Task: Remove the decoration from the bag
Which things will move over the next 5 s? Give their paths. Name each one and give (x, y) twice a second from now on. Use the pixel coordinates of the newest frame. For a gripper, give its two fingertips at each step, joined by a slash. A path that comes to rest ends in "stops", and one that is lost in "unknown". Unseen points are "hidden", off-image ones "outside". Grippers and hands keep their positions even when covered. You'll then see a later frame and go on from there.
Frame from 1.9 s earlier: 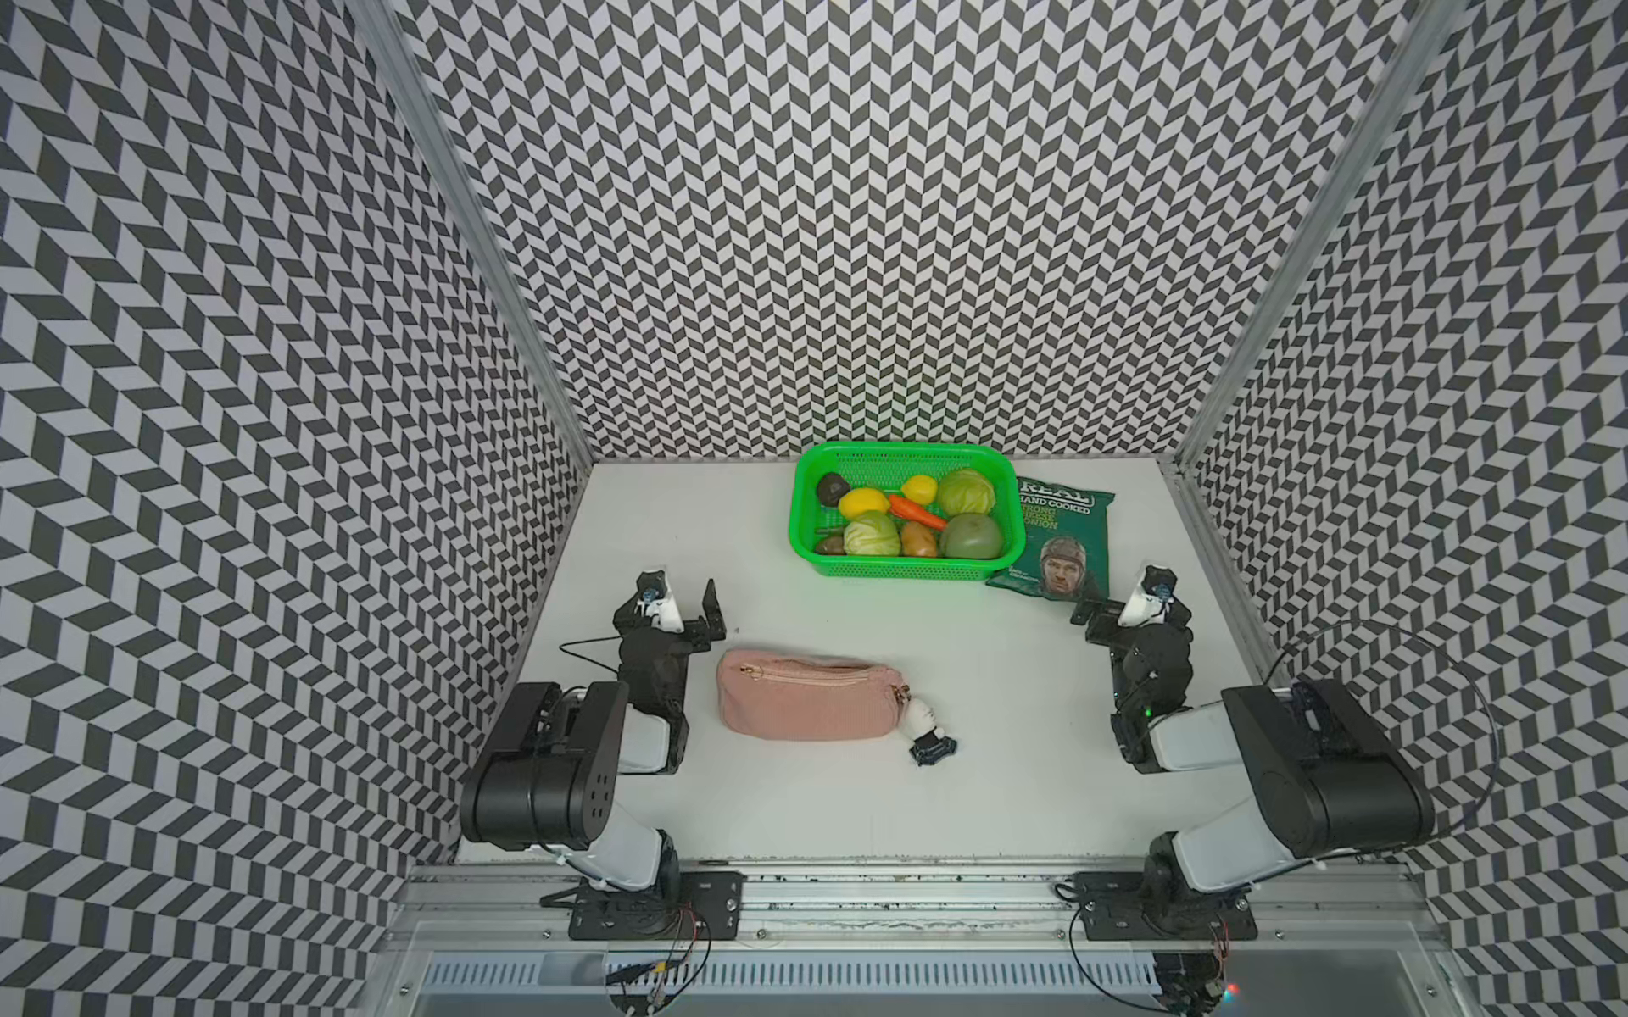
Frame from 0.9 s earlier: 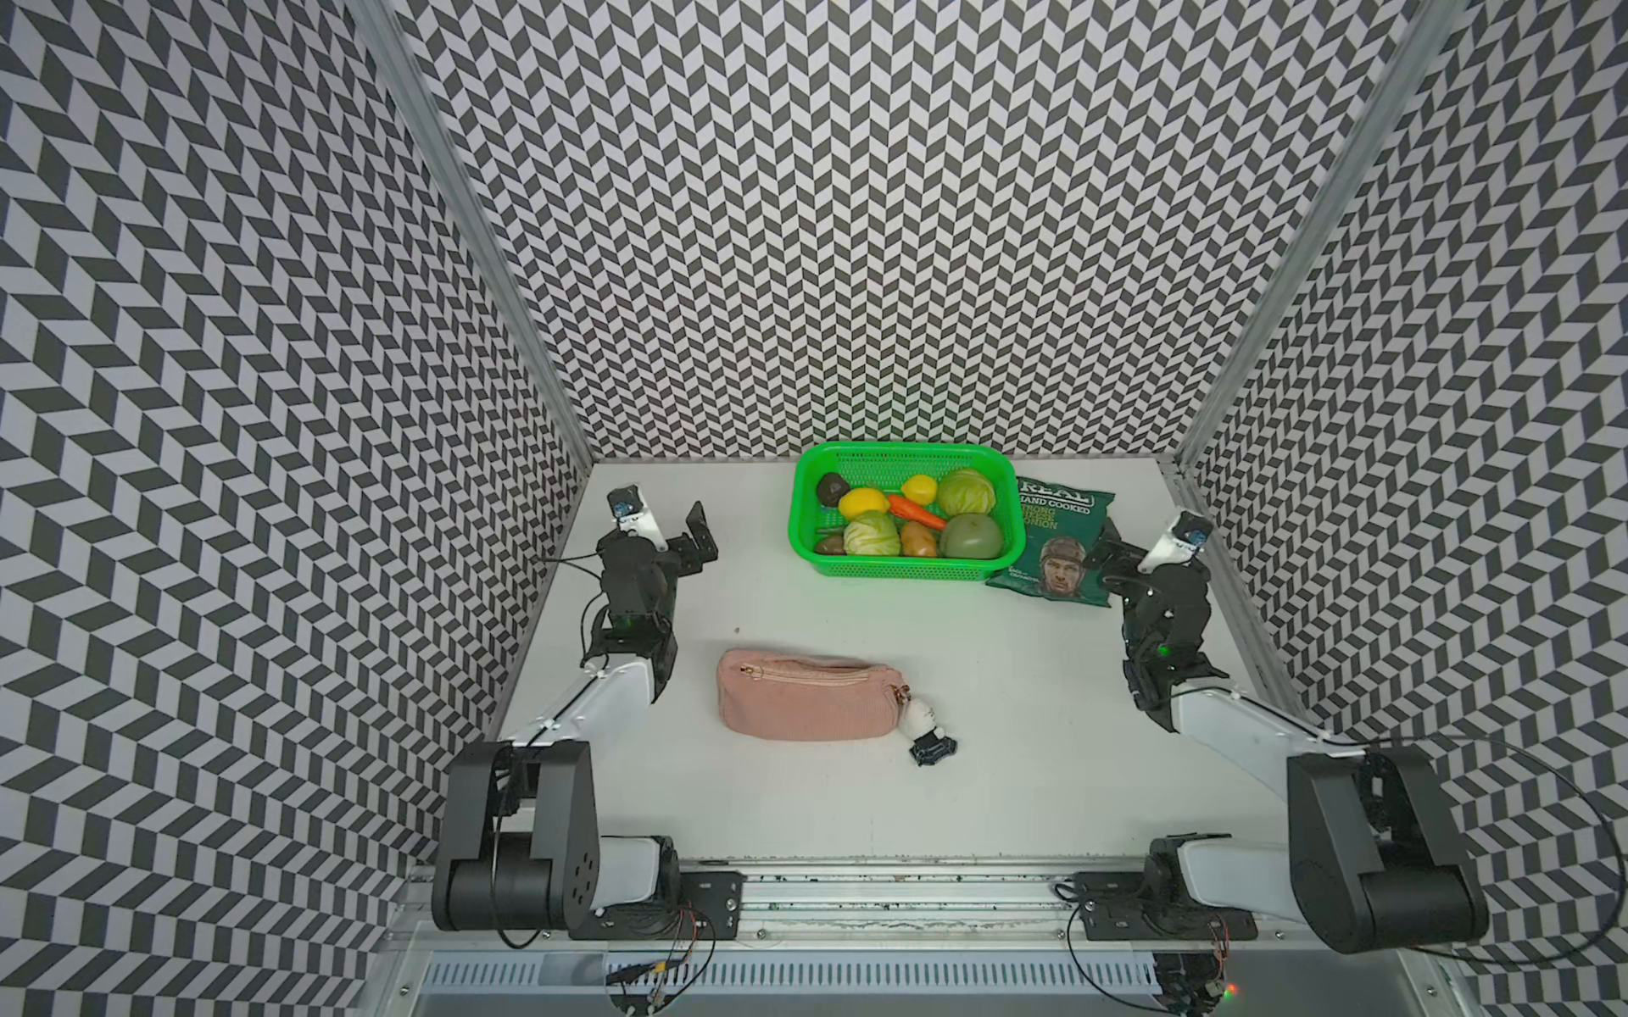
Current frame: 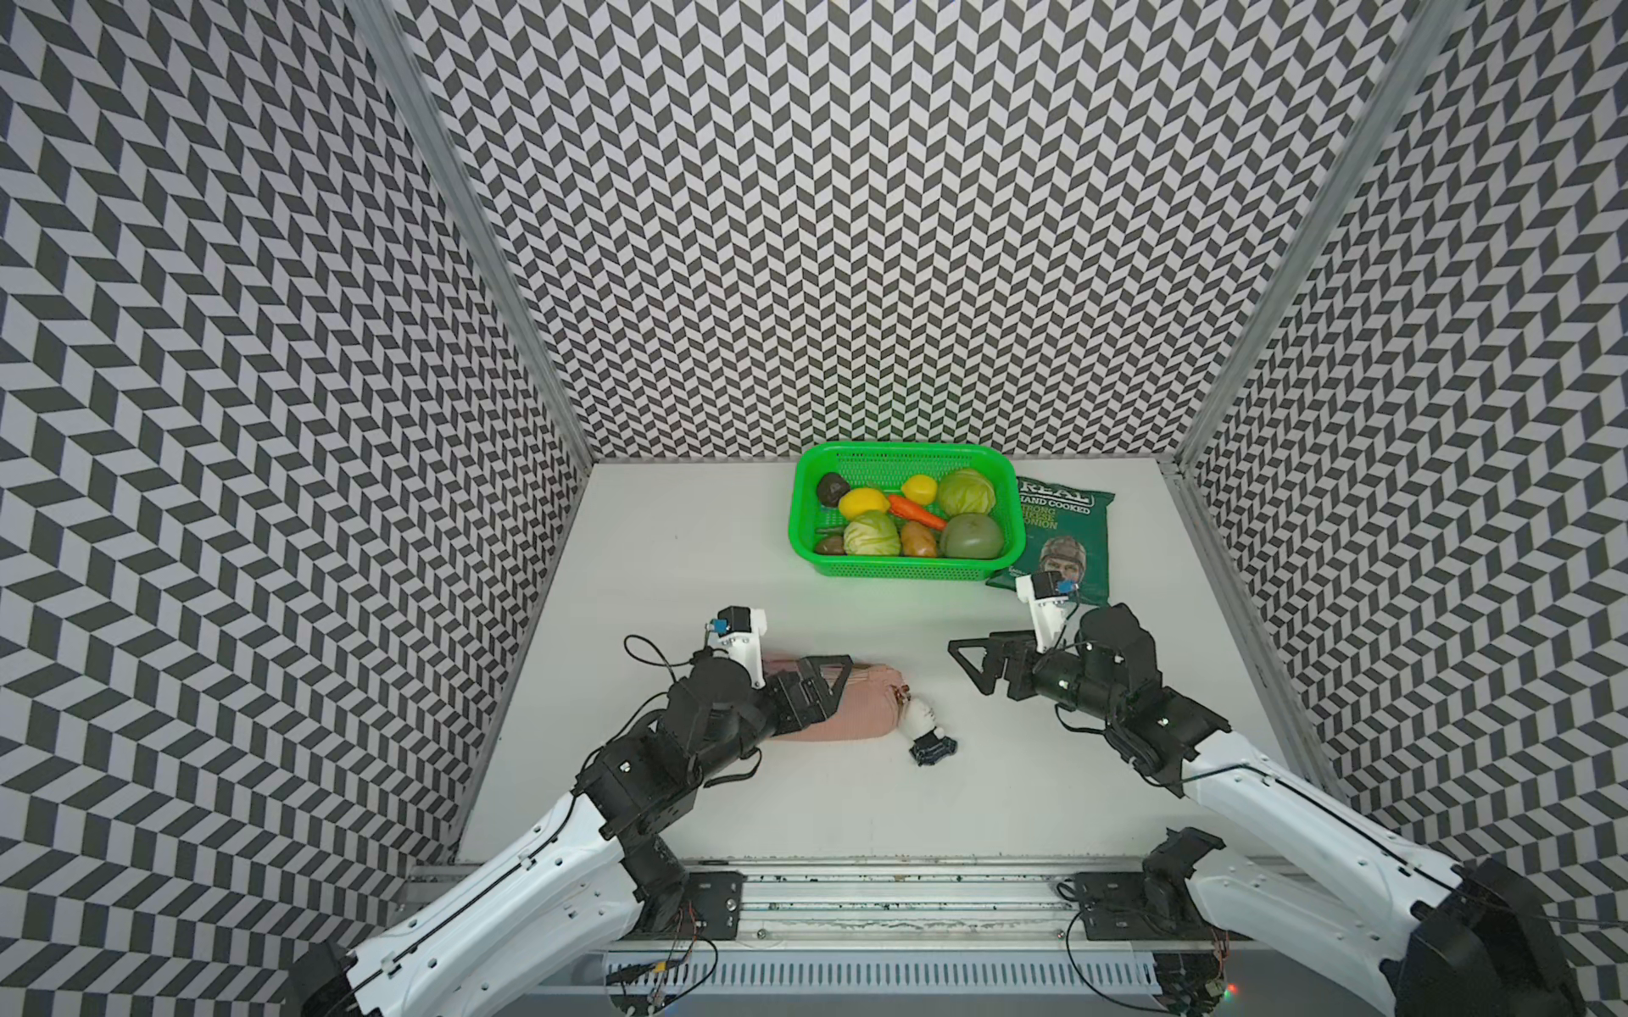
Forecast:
pink zippered bag: (809, 694) (809, 681) (809, 669) (815, 652) (823, 634) (819, 629) (813, 620) stops
black and white plush keychain: (926, 730) (917, 729) (909, 728) (899, 728) (891, 729) (895, 726) (885, 718) stops
robot's left gripper: (798, 678)/(849, 663) (821, 733)/(873, 721) (769, 672)/(821, 651) (801, 612)/(855, 597) (789, 621)/(844, 608) (802, 673)/(847, 660) (817, 652)/(863, 639) (822, 632)/(867, 624) (833, 651)/(862, 644) (844, 656)/(866, 652) (856, 656)/(861, 655)
robot's right gripper: (950, 646)/(989, 639) (927, 672)/(964, 669) (913, 662)/(948, 664) (904, 659)/(940, 653) (898, 669)/(932, 659) (881, 699)/(917, 688) (859, 652)/(897, 643) (892, 661)/(929, 651) (886, 660)/(917, 651) (886, 659)/(917, 651) (893, 670)/(924, 661)

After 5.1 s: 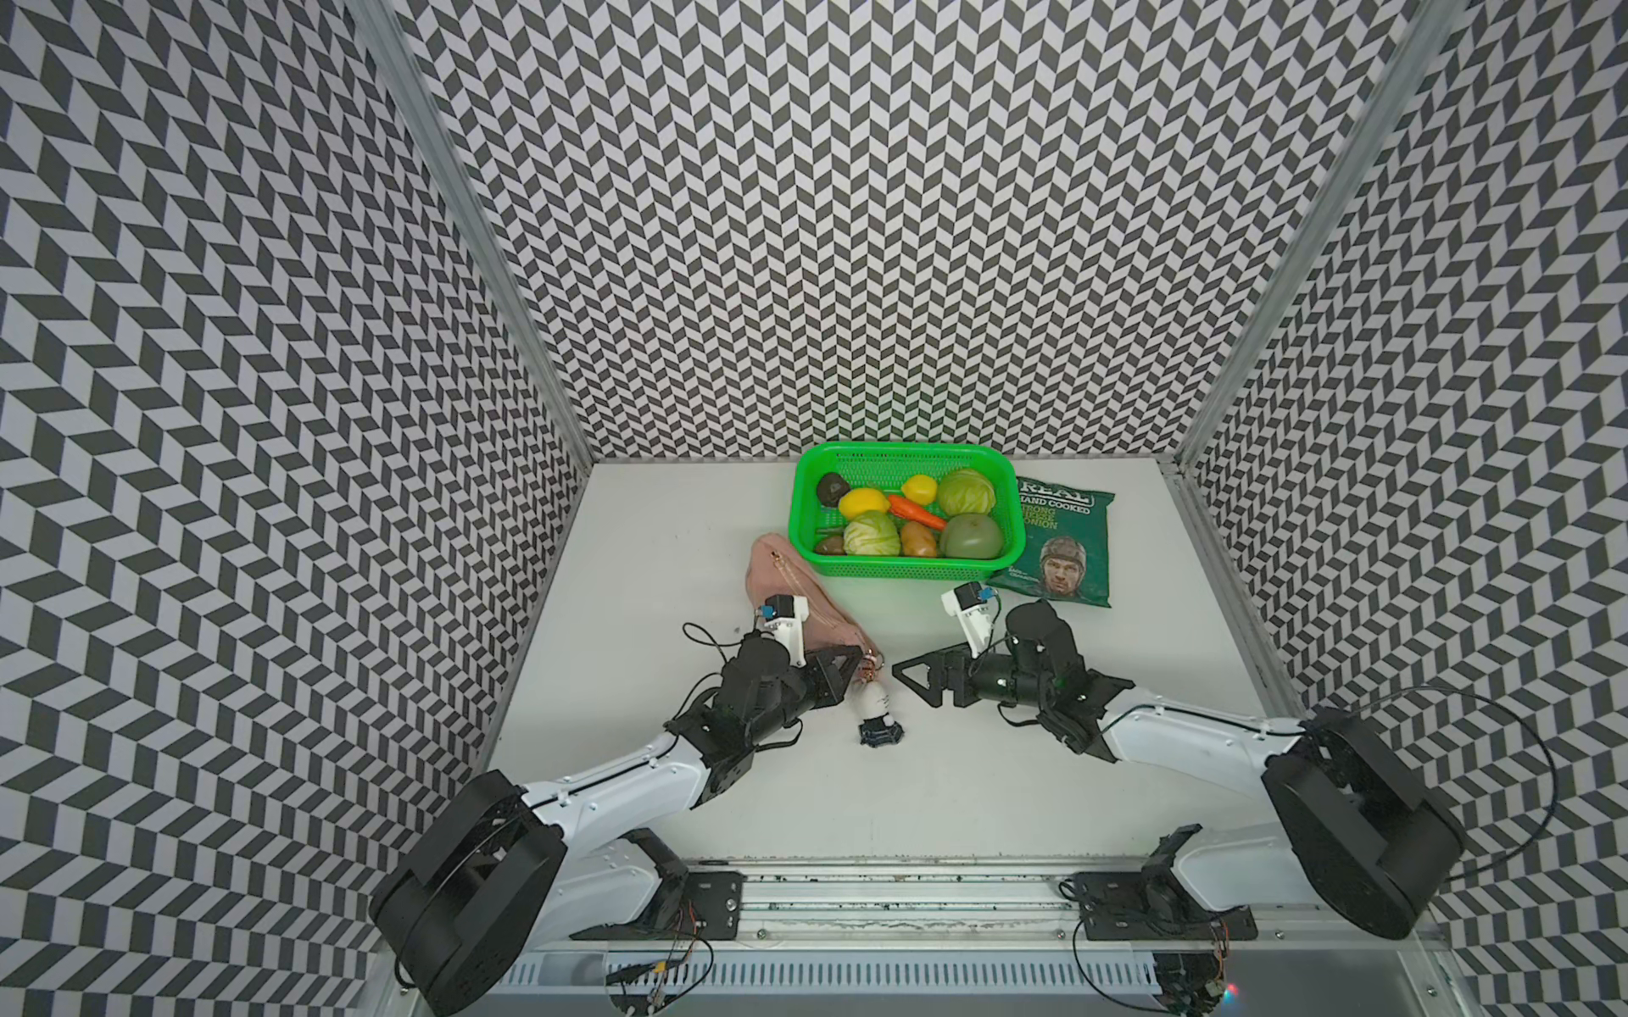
robot's right gripper: (893, 669)/(924, 660) (899, 644)/(919, 642) (897, 642)/(907, 642) (891, 640)/(899, 642) (885, 635)/(891, 636) (883, 637)/(885, 639) (886, 633)/(887, 634) (890, 638)/(896, 638) (885, 672)/(906, 662) (871, 684)/(901, 670) (853, 695)/(882, 684)

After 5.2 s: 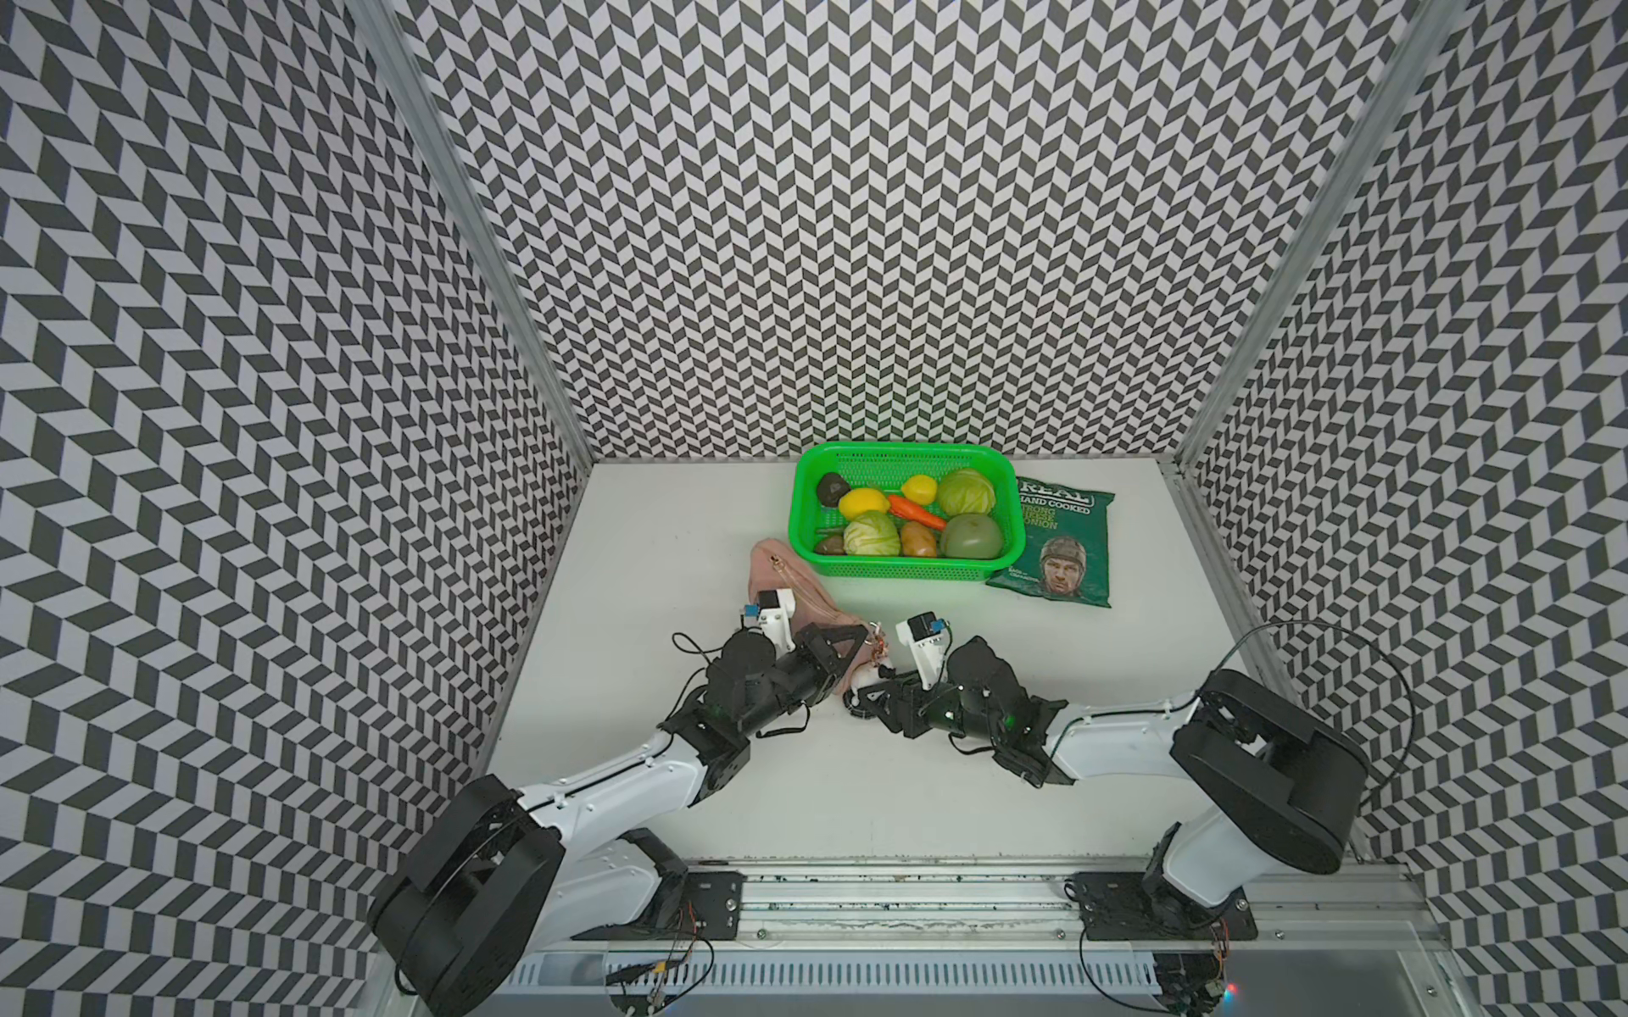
robot's right gripper: (858, 695)/(877, 687) (859, 724)/(868, 715) (873, 729)/(903, 710) (892, 700)/(928, 686) (866, 695)/(902, 679) (858, 694)/(879, 683) (863, 684)/(893, 671) (866, 682)/(882, 673) (879, 698)/(884, 692) (874, 697)/(881, 689) (886, 686)/(908, 669)

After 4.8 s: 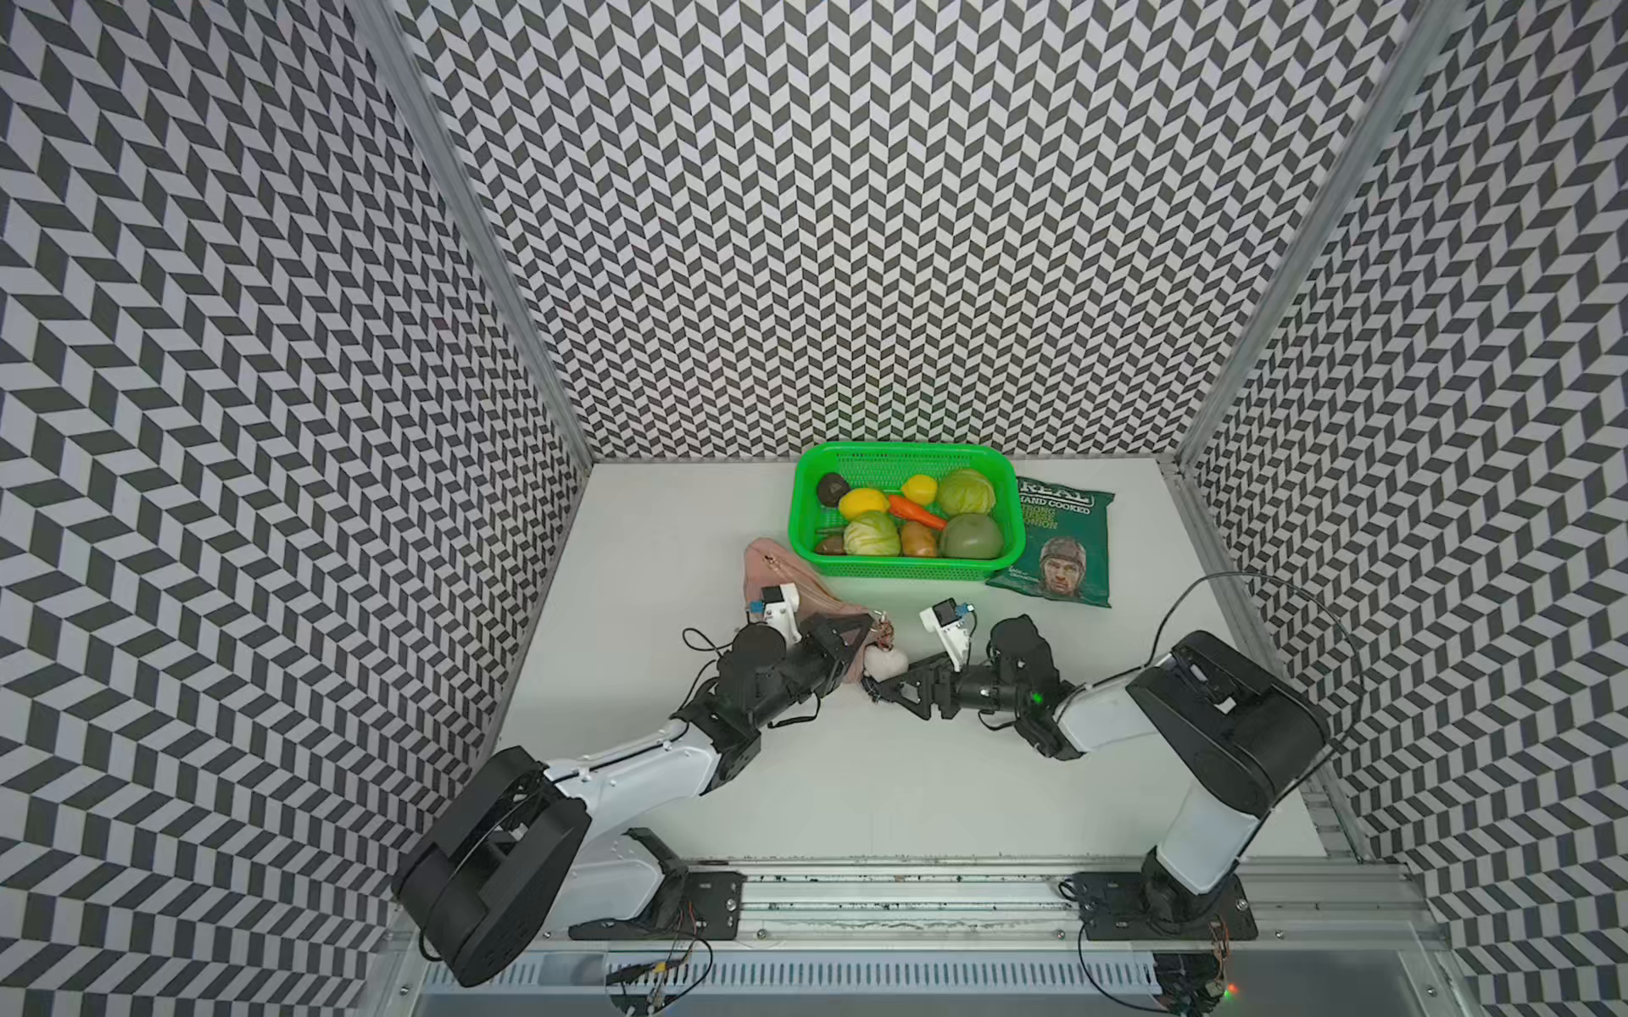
robot's right gripper: (879, 687)/(896, 675) (910, 677)/(944, 659) (902, 649)/(944, 629) (915, 675)/(965, 659) (899, 670)/(949, 653) (872, 653)/(921, 638) (867, 643)/(910, 630) (858, 637)/(901, 623) (867, 640)/(890, 631) (859, 650)/(866, 645) (862, 649)/(871, 641)

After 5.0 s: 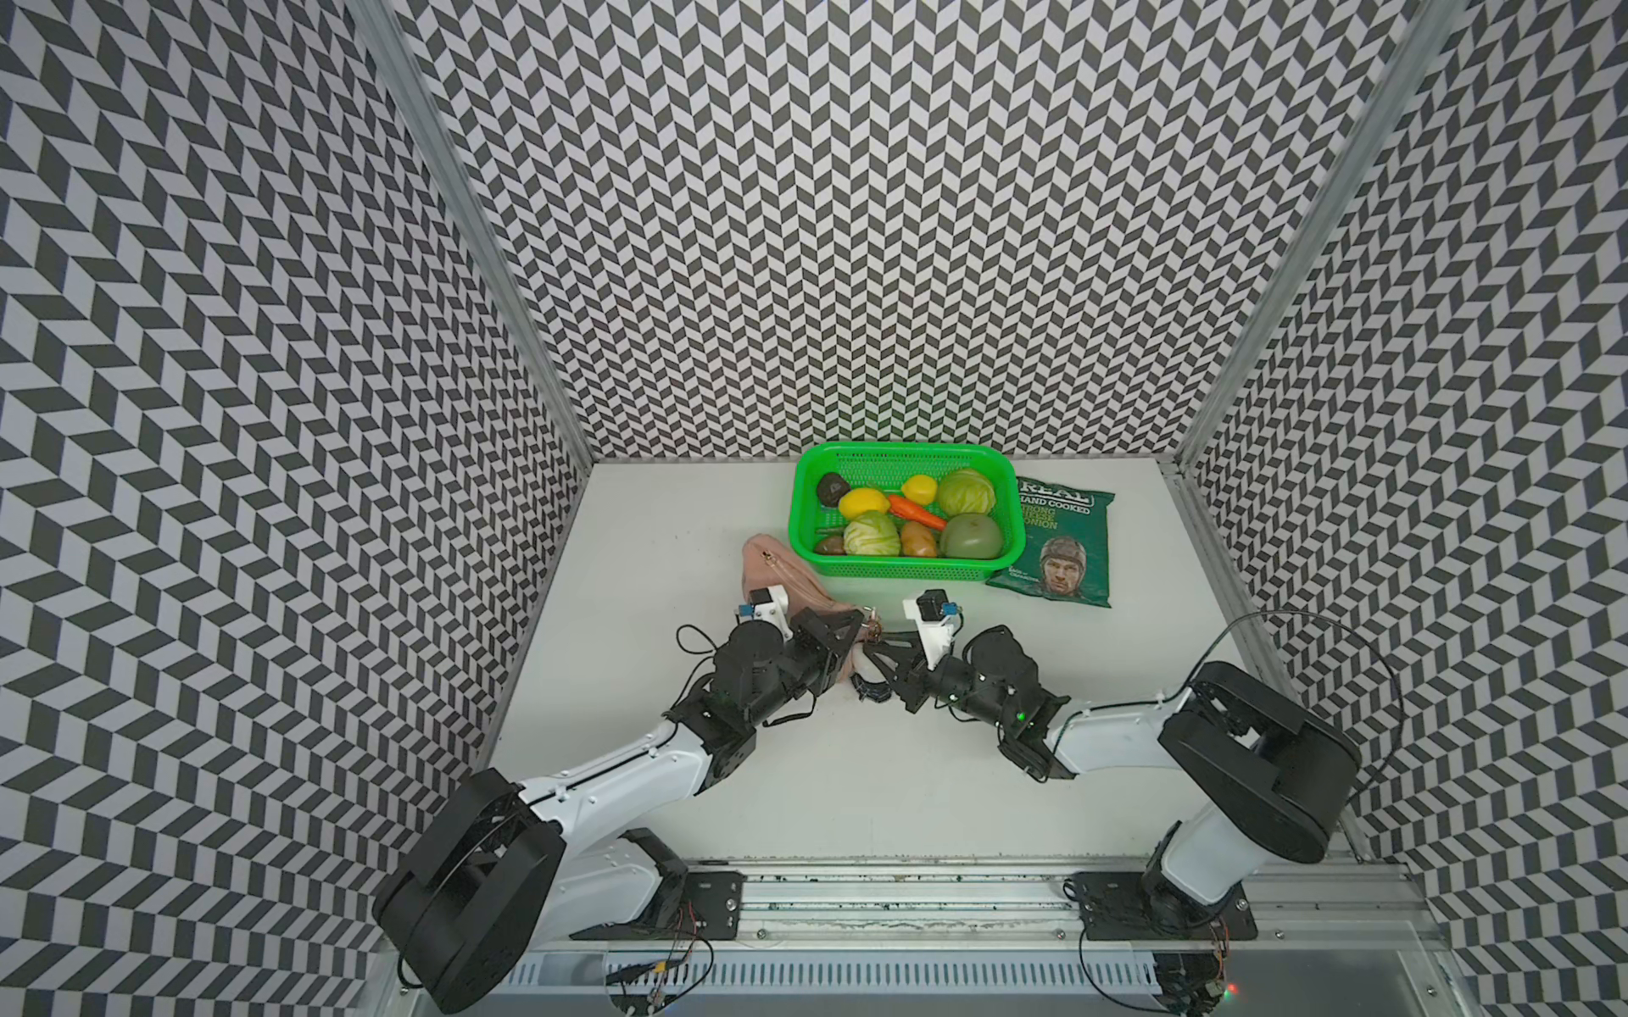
robot's right gripper: (862, 649)/(871, 641) (855, 661)/(880, 638) (872, 653)/(909, 628) (893, 637)/(946, 618) (919, 630)/(976, 619) (878, 673)/(936, 649) (870, 656)/(928, 638) (853, 644)/(910, 627) (862, 632)/(915, 620) (853, 627)/(904, 616) (851, 622)/(889, 611)

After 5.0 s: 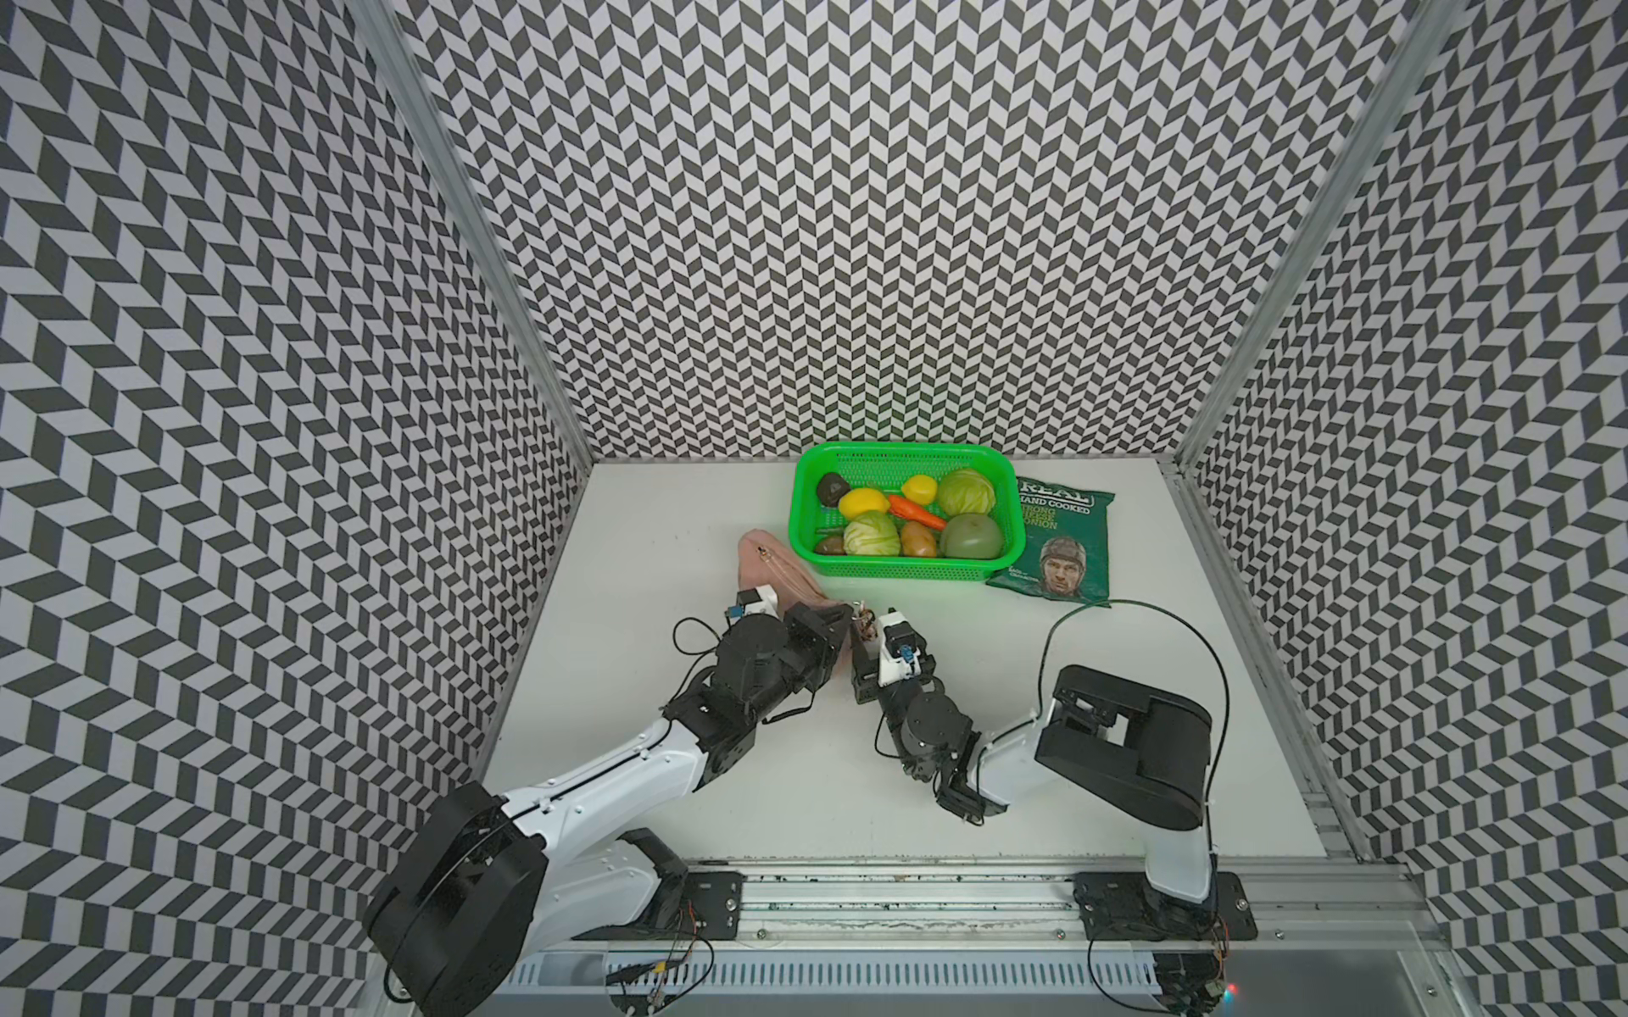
black and white plush keychain: (878, 653) (875, 653) (872, 653) (869, 653) (866, 653) (867, 653) (865, 653) (862, 641) (895, 647) (949, 683) (963, 678)
robot's left gripper: (849, 612)/(849, 609) (848, 612)/(848, 610) (847, 612)/(848, 609) (846, 611)/(847, 609) (846, 612)/(847, 610) (845, 611)/(846, 609) (845, 611)/(846, 609) (846, 606)/(846, 604) (844, 609)/(845, 606) (863, 628)/(864, 626) (922, 612)/(924, 606)
robot's right gripper: (851, 622)/(889, 611) (853, 627)/(882, 617) (851, 622)/(876, 613) (853, 620)/(868, 614) (853, 622)/(863, 618) (861, 621)/(868, 618) (862, 619)/(869, 617) (859, 604)/(866, 602) (903, 608)/(910, 606) (961, 653)/(967, 651) (978, 647)/(985, 647)

